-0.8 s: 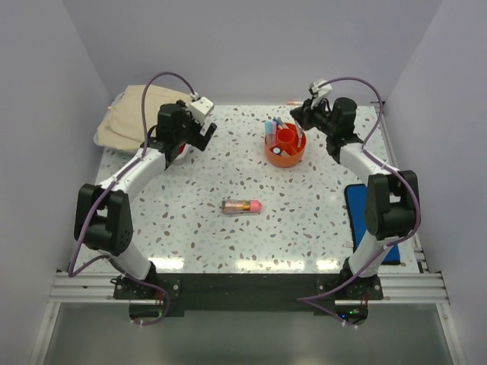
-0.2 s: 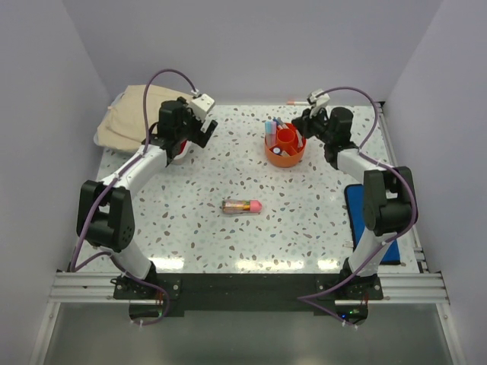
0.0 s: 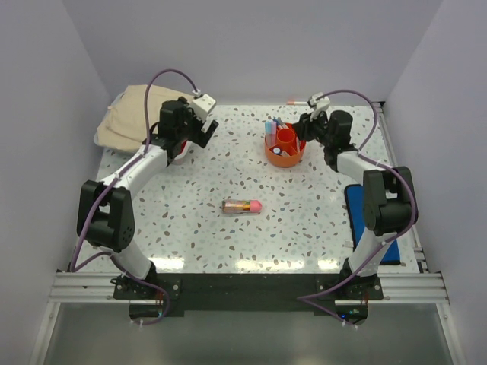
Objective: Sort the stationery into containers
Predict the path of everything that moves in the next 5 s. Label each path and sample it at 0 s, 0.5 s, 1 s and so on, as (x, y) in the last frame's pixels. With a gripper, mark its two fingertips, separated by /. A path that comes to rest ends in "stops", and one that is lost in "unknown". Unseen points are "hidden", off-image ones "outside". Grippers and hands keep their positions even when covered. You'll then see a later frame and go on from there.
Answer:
clear pencil tube with pink cap: (242, 206) (242, 206) (242, 206) (242, 206) (242, 206) (250, 179) (262, 128) (271, 121) (281, 118) (289, 115) (288, 120)
robot's left gripper: (190, 116)/(211, 132) (193, 115)/(213, 134) (244, 161)/(247, 188) (255, 187)/(255, 209) (252, 193)/(251, 214) (251, 202)/(250, 212) (275, 117)/(278, 130) (298, 109)/(303, 119) (301, 103)/(306, 113) (294, 103)/(299, 113) (292, 106)/(297, 115)
robot's right gripper: (292, 125)/(299, 121) (296, 120)/(304, 115) (299, 160)/(320, 149) (309, 165)/(332, 155) (312, 162)/(336, 154) (313, 161)/(338, 153) (319, 156)/(344, 149) (322, 152)/(347, 147) stops

